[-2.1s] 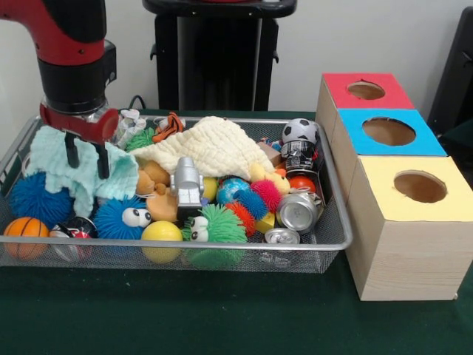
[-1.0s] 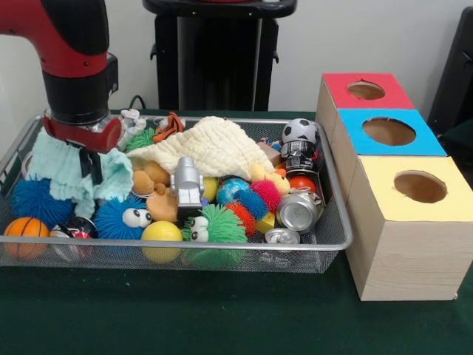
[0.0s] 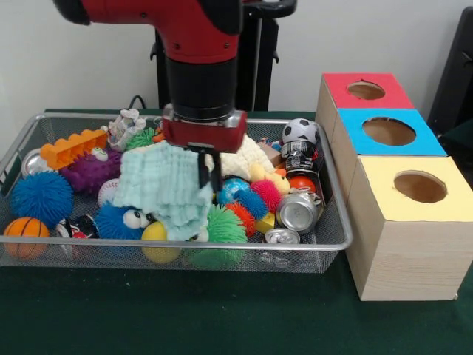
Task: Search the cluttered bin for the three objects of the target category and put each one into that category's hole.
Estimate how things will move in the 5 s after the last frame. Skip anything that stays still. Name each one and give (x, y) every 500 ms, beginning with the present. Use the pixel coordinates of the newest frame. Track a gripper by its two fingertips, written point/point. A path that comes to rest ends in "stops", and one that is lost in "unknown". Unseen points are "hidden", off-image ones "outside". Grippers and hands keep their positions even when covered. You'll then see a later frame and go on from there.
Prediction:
mint green cloth: (164, 186) (201, 191) (213, 194) (213, 194) (192, 192) (182, 188) (187, 187) stops
robot gripper: (204, 187)/(217, 191) (245, 195)/(266, 197) (250, 199)/(287, 202) (241, 197)/(279, 200) (191, 187)/(227, 193) (143, 175)/(176, 184) (123, 169)/(154, 180) (129, 171)/(161, 182) (114, 170)/(145, 181) (82, 163)/(112, 176) (57, 170)/(87, 183)

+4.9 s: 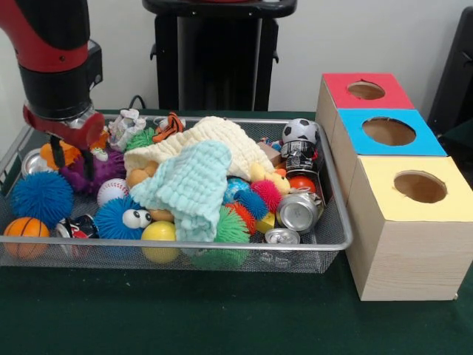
mint green cloth: (188, 187) (188, 187) (188, 187) (188, 187) (188, 187) (188, 187) (188, 187) (190, 187) (200, 189) (217, 192) (230, 196)
blue spiky ball: (41, 199) (41, 199) (40, 196) (41, 193) (41, 192) (47, 188) (70, 181) (105, 173) (140, 166) (162, 169) (180, 177)
crushed silver can: (38, 164) (38, 164) hidden (38, 164) (38, 164) (39, 166) (40, 172) stops
robot gripper: (60, 166)/(90, 179) (46, 187)/(76, 201) (45, 194)/(67, 204) (48, 190)/(63, 198) (47, 183)/(61, 191) (53, 175)/(67, 182) (75, 165)/(89, 173) (110, 155)/(124, 162) (145, 148)/(159, 154) (166, 153)/(181, 158) (183, 161)/(198, 165)

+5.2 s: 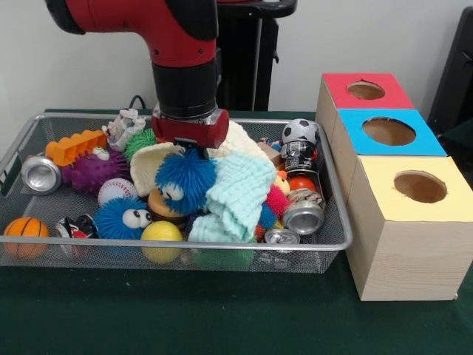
mint green cloth: (235, 197) (239, 196) (237, 195) (225, 192) stops
blue spiky ball: (186, 180) (209, 166) (243, 142) (252, 141) (238, 142) (235, 148) (239, 152) stops
crumpled paper ball: (127, 129) (127, 129) (127, 129) (127, 129) (127, 129) (127, 129) (127, 129) (127, 129) (127, 129) (123, 129) (112, 127)
cream cloth: (205, 154) (197, 152) (197, 146) stops
robot gripper: (189, 164)/(204, 169) (211, 152)/(226, 155) (241, 132)/(257, 134) (242, 128)/(277, 131) (226, 126)/(259, 130) (204, 114)/(235, 120) (184, 99)/(213, 107) (167, 97)/(194, 106) (148, 109)/(175, 120) (128, 111)/(154, 121) (97, 111)/(121, 120)

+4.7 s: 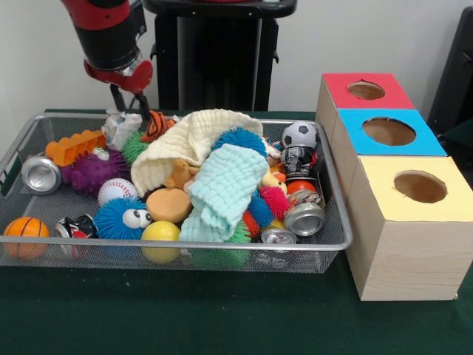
crumpled paper ball: (122, 129) (107, 126) (105, 127) (105, 128) (108, 126) (122, 121) (145, 110) (152, 101) (125, 105) (124, 135) (136, 173)
robot gripper: (122, 111)/(147, 121) (87, 110)/(110, 120) (79, 112)/(102, 123) (86, 115)/(100, 124) (95, 114)/(105, 120) (107, 105)/(117, 112) (128, 93)/(138, 100) (134, 85)/(145, 91) (105, 87)/(117, 94) (103, 113)/(116, 122) (111, 142)/(136, 150)

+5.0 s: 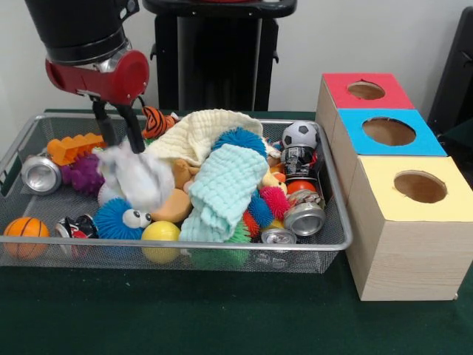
crumpled paper ball: (137, 177) (151, 200) stops
robot gripper: (112, 144)/(138, 152) (99, 149)/(135, 159) (84, 154)/(119, 164) (52, 151)/(81, 163) (40, 151)/(67, 162) (56, 150)/(83, 160) (83, 146)/(112, 155) (92, 137)/(121, 145) (72, 123)/(99, 131) (64, 119)/(91, 128) (67, 130)/(94, 139)

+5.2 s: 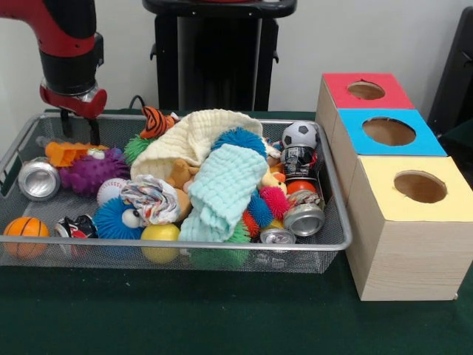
orange toy block: (75, 153) (74, 152) (65, 159) (64, 161) (63, 161) (63, 162) (62, 164) (63, 167) (64, 171) (67, 177) (67, 180)
crushed silver can: (39, 179) (39, 180) (35, 195) (35, 199) (35, 199) (35, 199) (34, 201) (33, 203) (31, 205) (34, 207) (46, 209)
purple spiky toy: (95, 173) (95, 173) (95, 173) (95, 173) (95, 173) (95, 173) (95, 173) (96, 174) (98, 176) (104, 178) (107, 179)
clear plastic bottle: (53, 148) (53, 148) (53, 145) (53, 144) (53, 144) (53, 144) (52, 146) (52, 148) (48, 150) (34, 156) (26, 172)
robot gripper: (68, 136)/(95, 145) (68, 135)/(95, 145) (64, 148)/(85, 157) (69, 153)/(79, 158) (69, 153)/(79, 158) (69, 154)/(78, 158) (67, 154)/(77, 158) (66, 154)/(75, 159) (63, 155)/(72, 160) (53, 161)/(65, 166) (45, 172)/(57, 177)

